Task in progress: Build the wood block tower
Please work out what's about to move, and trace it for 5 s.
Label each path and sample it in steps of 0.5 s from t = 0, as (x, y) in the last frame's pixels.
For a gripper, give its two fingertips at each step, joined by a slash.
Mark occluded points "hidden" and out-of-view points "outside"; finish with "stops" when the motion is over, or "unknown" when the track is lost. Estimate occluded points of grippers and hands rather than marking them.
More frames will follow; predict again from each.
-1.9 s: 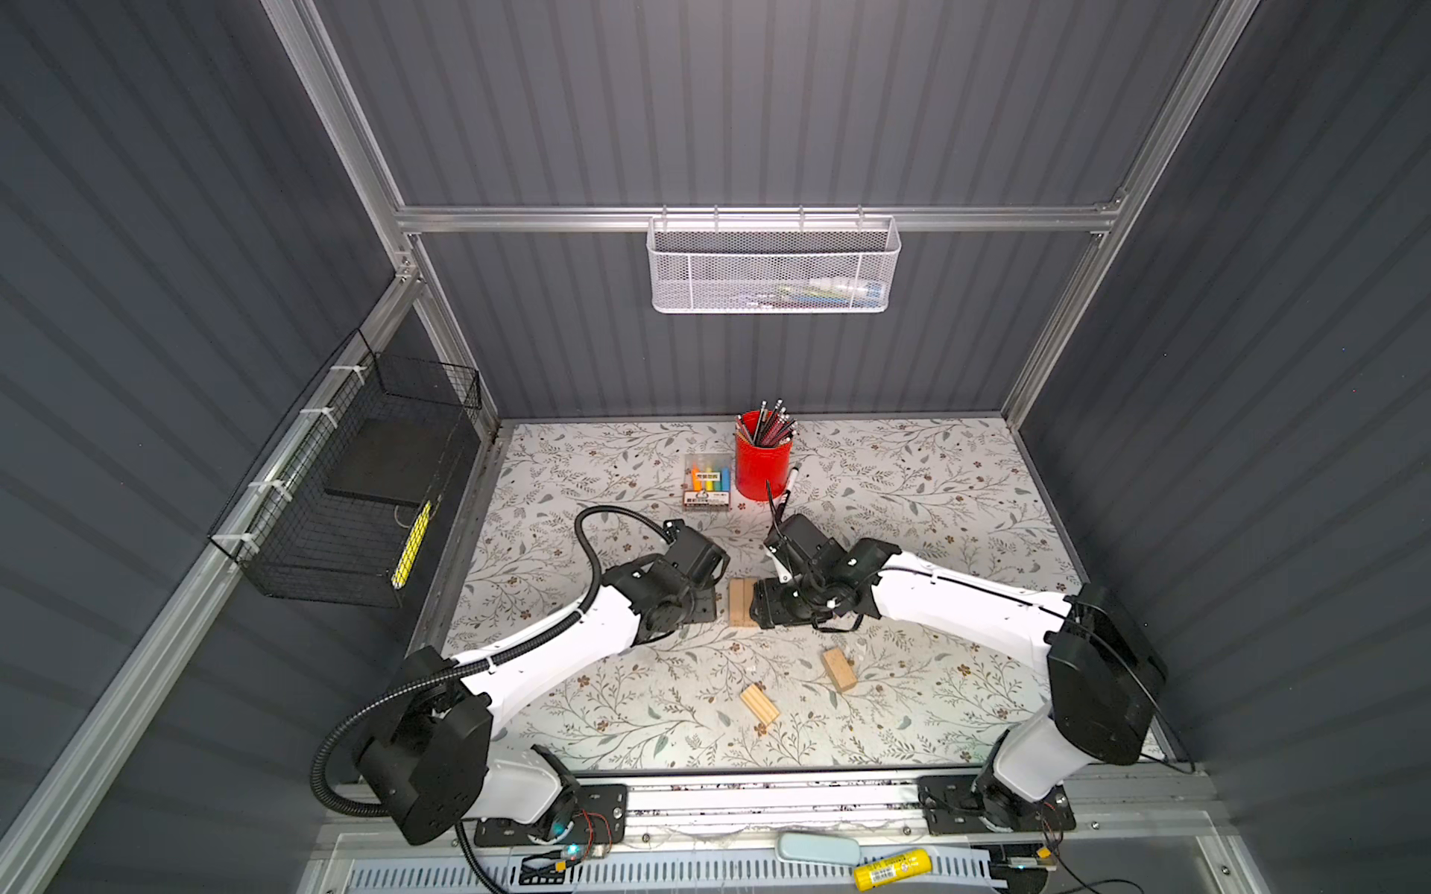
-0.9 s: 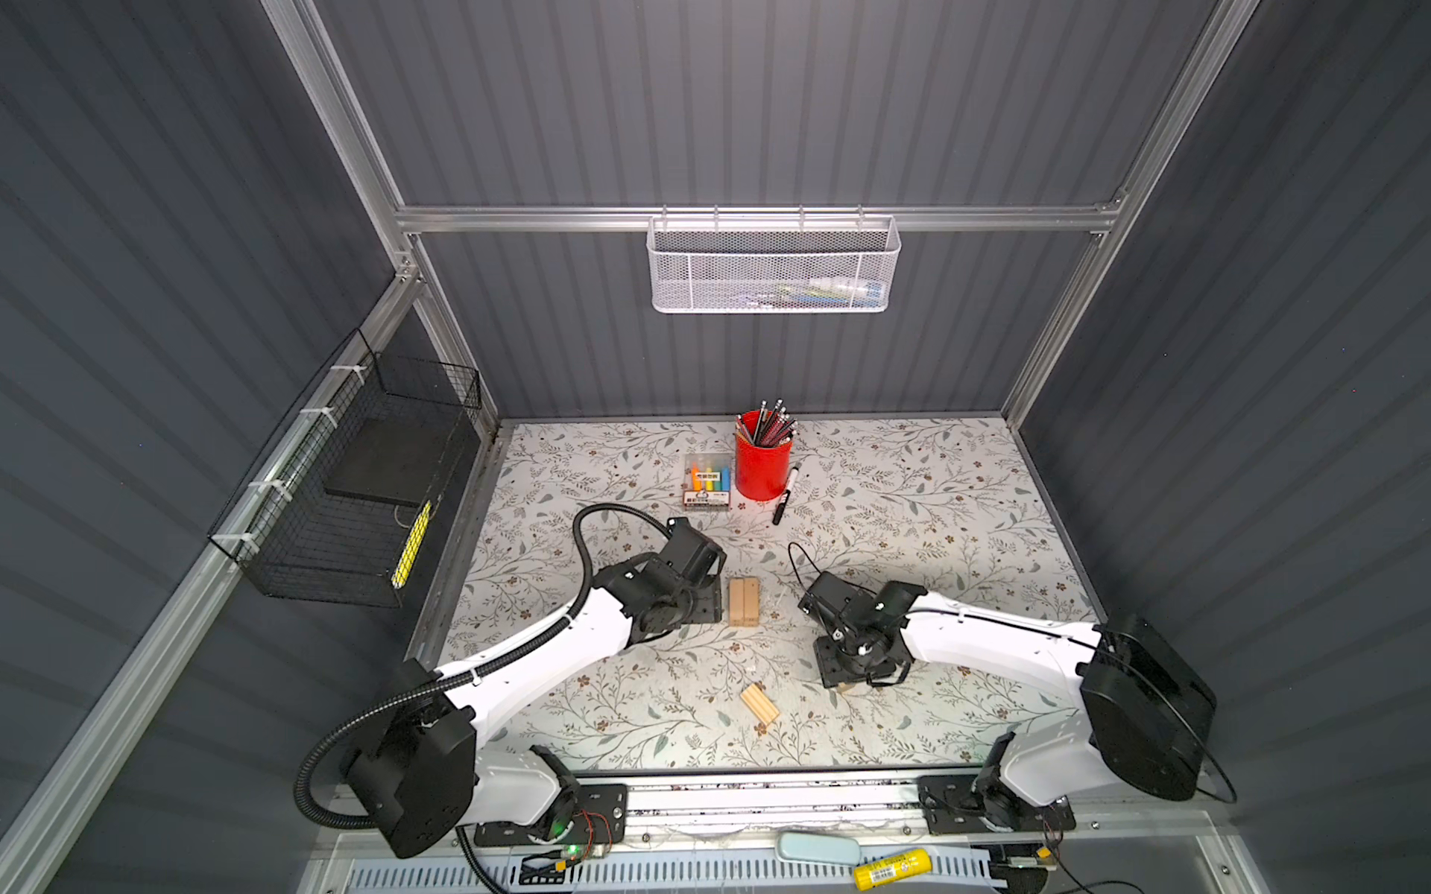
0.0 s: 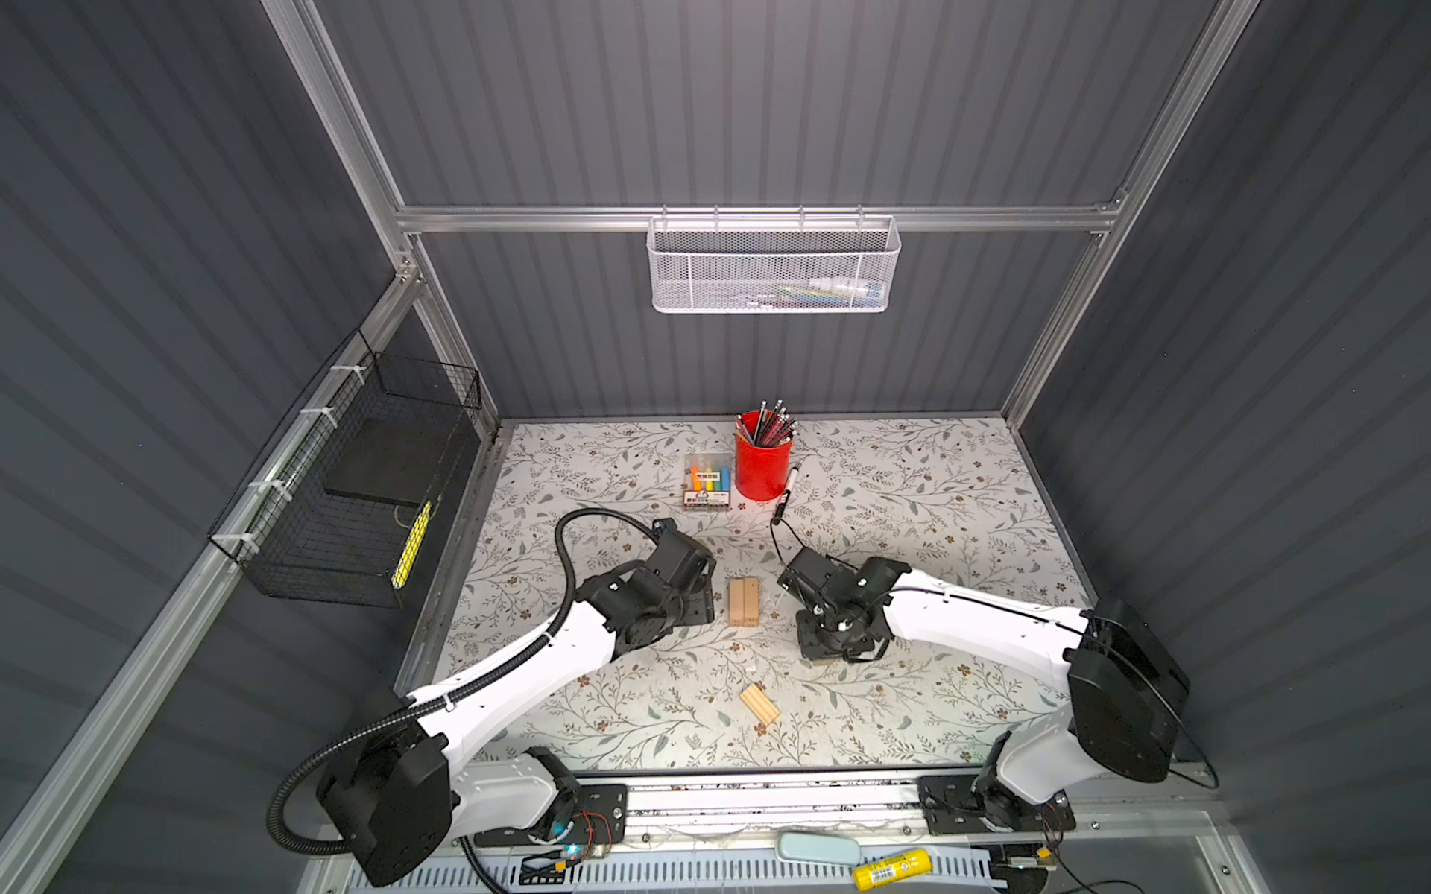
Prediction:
plain wood block: hidden (778, 608) (761, 602) (745, 597) stops
robot's left gripper: (666, 597)/(706, 594) (644, 597)/(685, 589) (628, 606)/(671, 596) (627, 606)/(670, 595) (627, 606)/(670, 596) (627, 606)/(670, 596) (626, 606)/(670, 596) (632, 581)/(682, 579) (647, 557)/(696, 566) (661, 552)/(706, 565) (648, 548)/(682, 551)
robot's right gripper: (810, 647)/(828, 645) (768, 608)/(786, 608) (742, 592)/(759, 592) (736, 592)/(754, 592) (734, 595)/(752, 595) (734, 596)/(751, 596) (725, 595)/(753, 595) (734, 572)/(784, 575) (775, 585)/(828, 584) (780, 572)/(830, 574) (781, 571)/(831, 574)

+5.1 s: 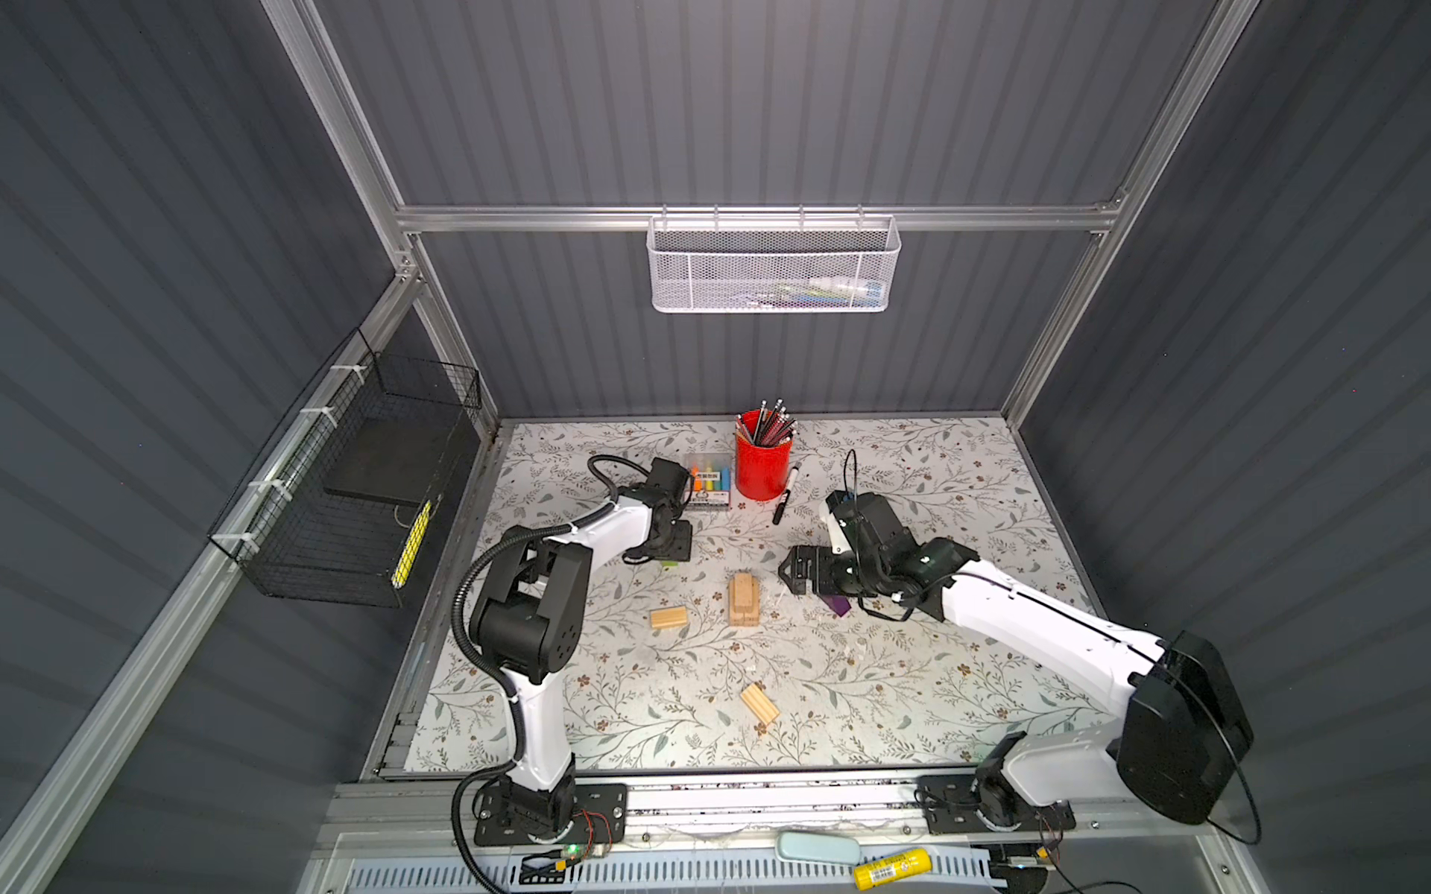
green block: (673, 559) (670, 557) (665, 556) (675, 558) (717, 571) (743, 582) stops
robot's left gripper: (651, 549)/(684, 551) (658, 550)/(680, 549) (659, 551)/(674, 549) (660, 545)/(677, 543) (712, 560)/(730, 559) (738, 575)/(755, 576) stops
robot's right gripper: (779, 572)/(829, 575) (776, 567)/(825, 571) (775, 569)/(824, 573) (785, 562)/(833, 569) (811, 574)/(858, 587) (823, 574)/(869, 591) stops

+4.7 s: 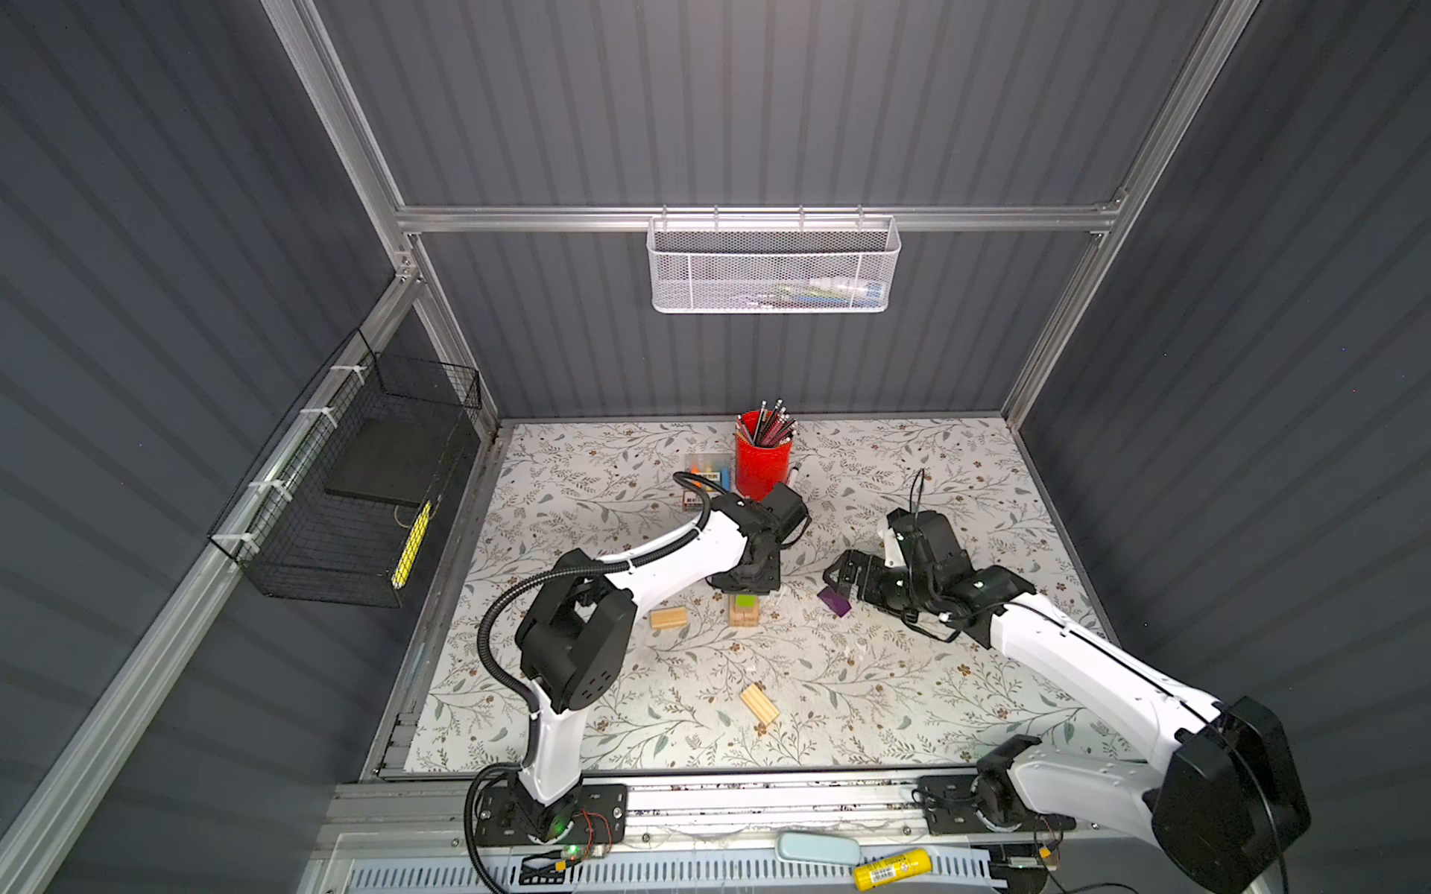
robot's left gripper: (738, 586)/(755, 586) (735, 587)/(754, 587) (734, 591)/(755, 591) (736, 590)/(754, 591) (734, 590)/(755, 590) (728, 571)/(766, 570) (667, 610)/(714, 599) (652, 640)/(693, 614) (657, 635)/(694, 605) (659, 635)/(693, 607) (665, 612)/(686, 597)
robot's right gripper: (825, 575)/(871, 594) (825, 575)/(871, 594) (825, 575)/(871, 594) (826, 574)/(871, 594) (826, 574)/(872, 594) (822, 575)/(868, 588) (783, 611)/(830, 610) (769, 607)/(816, 605) (777, 603)/(825, 603) stops

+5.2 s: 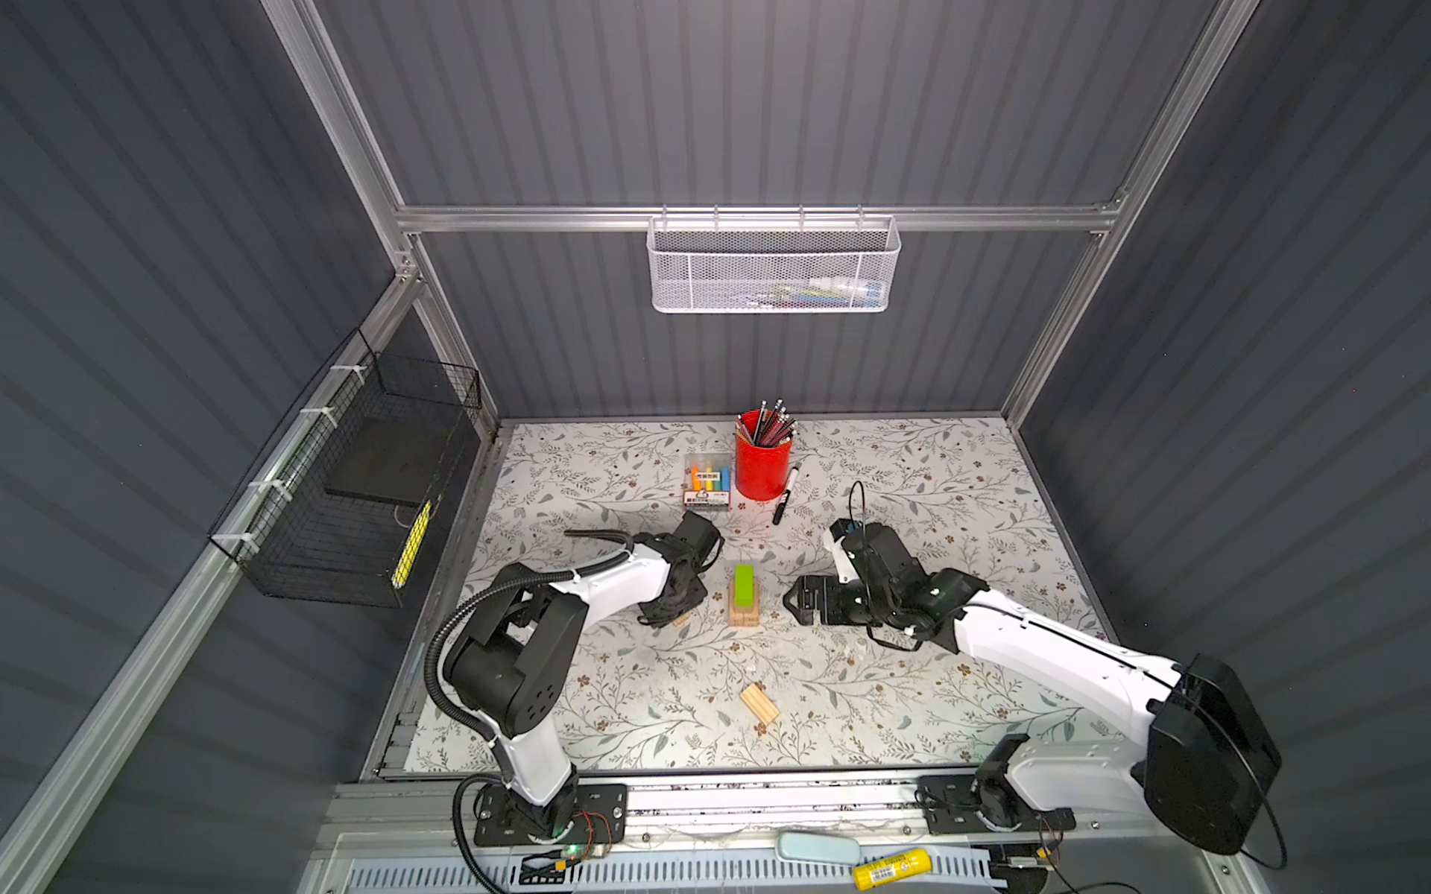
small tan wood block: (673, 615) hidden hidden hidden hidden hidden hidden (742, 574) stops
robot's left gripper: (664, 613)/(683, 602) (660, 625)/(678, 617) (662, 623)/(677, 619) (665, 593)/(682, 591) (725, 573)/(743, 573) (737, 578)/(754, 580) stops
robot's right gripper: (785, 601)/(833, 602) (783, 597)/(832, 598) (784, 594)/(833, 596) (806, 582)/(856, 589) (823, 585)/(871, 596) stops

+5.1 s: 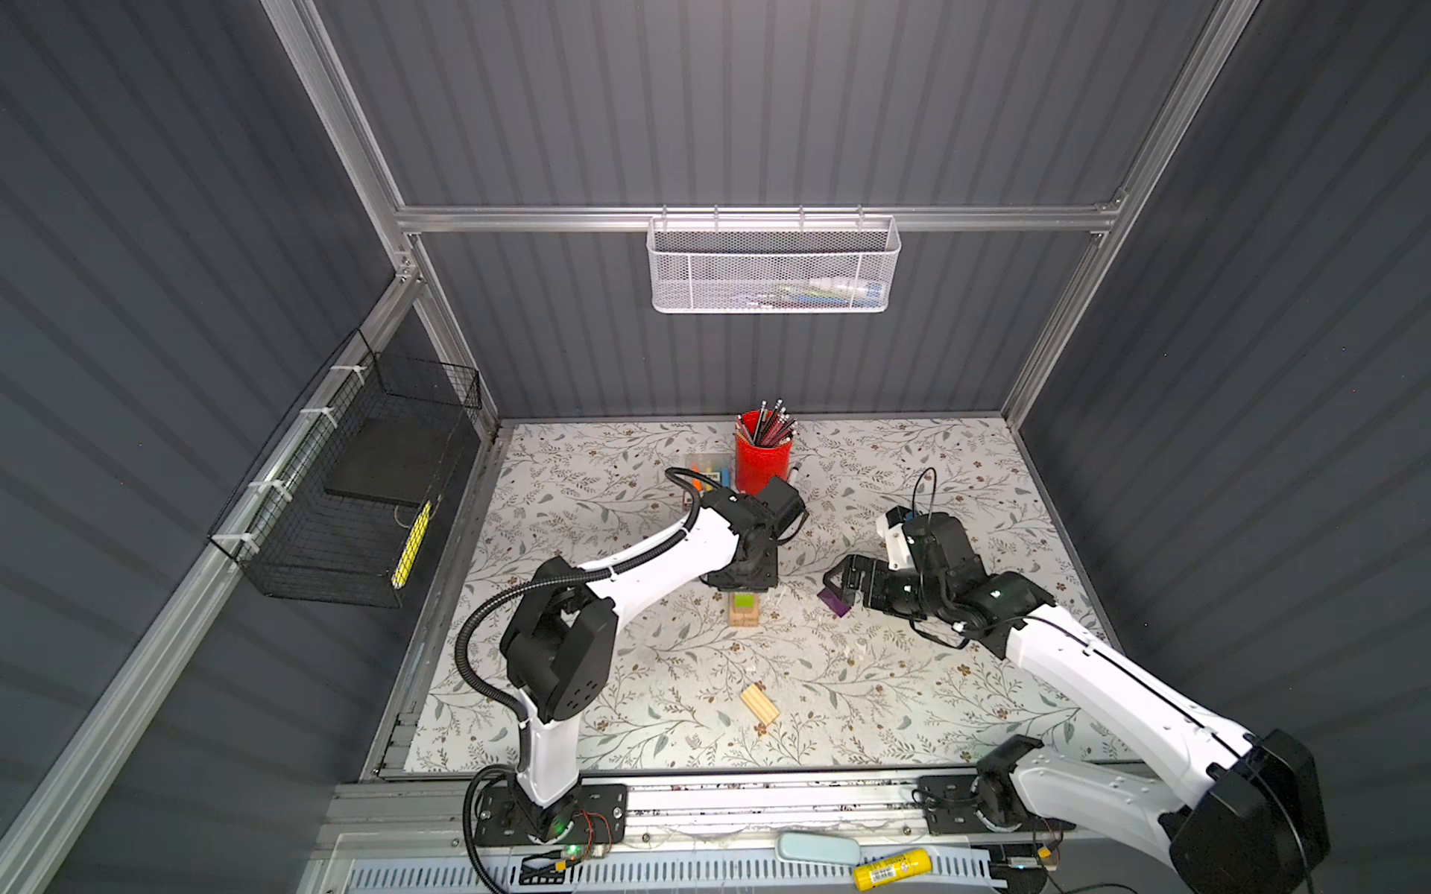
robot's left gripper: (736, 583)/(754, 584) (723, 576)/(765, 576) (674, 581)/(734, 578) (636, 611)/(697, 608) (610, 635)/(672, 624) (601, 639)/(664, 625) (600, 639)/(662, 624) (601, 638)/(663, 623) (622, 611)/(685, 601) (621, 595)/(682, 582) (617, 594)/(677, 579)
robot's right gripper: (825, 579)/(871, 592) (826, 585)/(873, 597) (797, 631)/(850, 621) (760, 699)/(812, 672) (752, 715)/(787, 692) (750, 713)/(774, 697) (753, 709)/(768, 699) (761, 703)/(778, 695) (789, 632)/(808, 632) (757, 573)/(776, 574) (739, 567)/(758, 568)

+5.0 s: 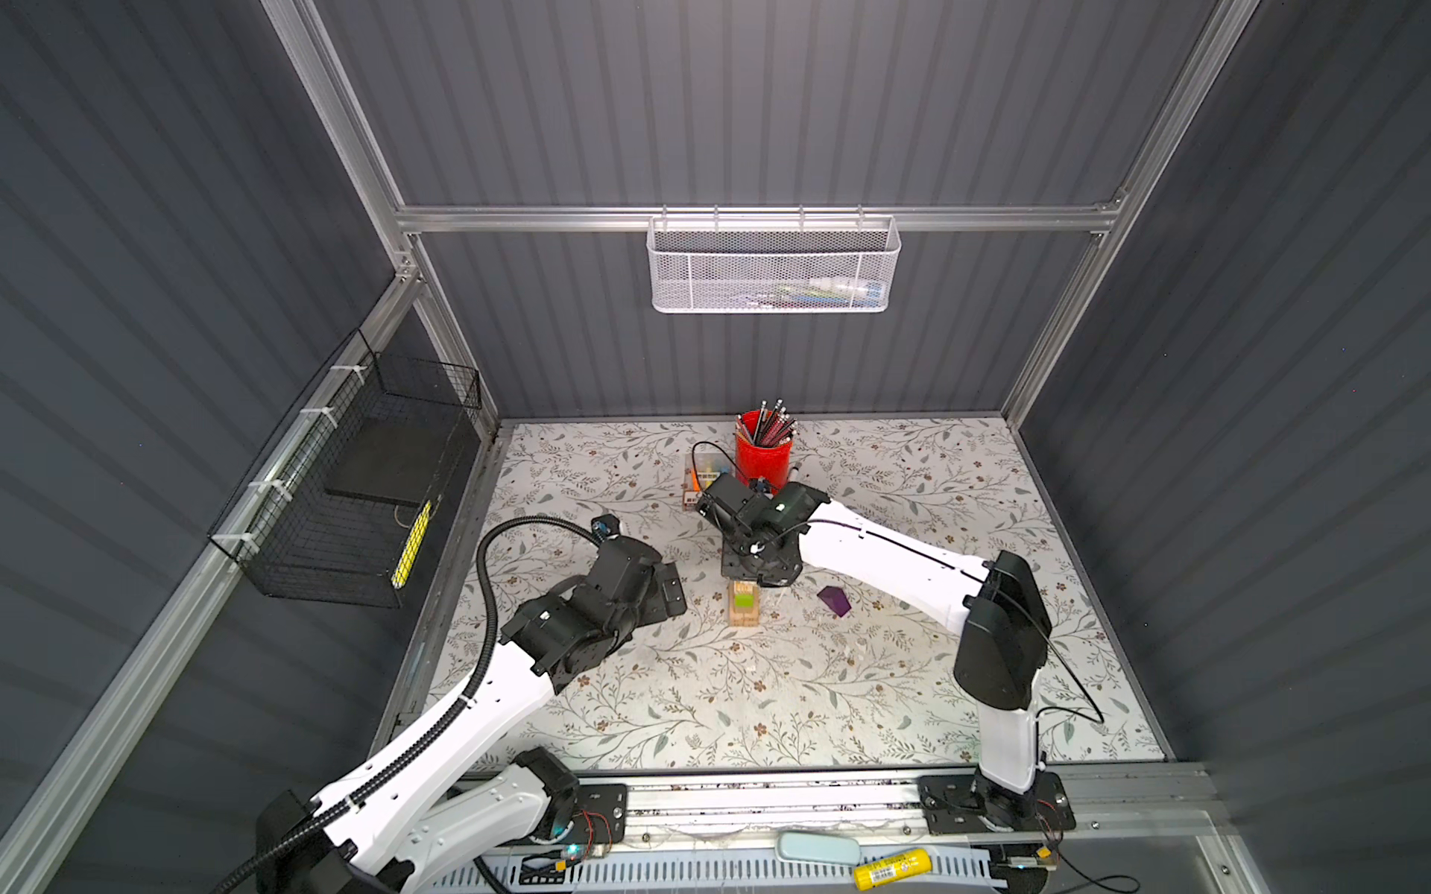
robot's left gripper: (617, 594)/(677, 579) (615, 597)/(675, 582) (615, 597)/(675, 582) (614, 598)/(674, 583) (614, 598)/(674, 583) (614, 598)/(674, 583) (614, 598)/(674, 584) (614, 598)/(674, 584) (624, 580)/(685, 571) (662, 570)/(719, 566) (678, 575)/(734, 574)
robot's right gripper: (739, 567)/(758, 568) (738, 572)/(756, 572) (733, 572)/(755, 573) (730, 572)/(758, 574) (731, 577)/(754, 578) (732, 575)/(751, 576) (731, 574)/(753, 576) (726, 574)/(754, 575) (741, 540)/(788, 541) (811, 583)/(860, 584) (801, 595)/(844, 592)

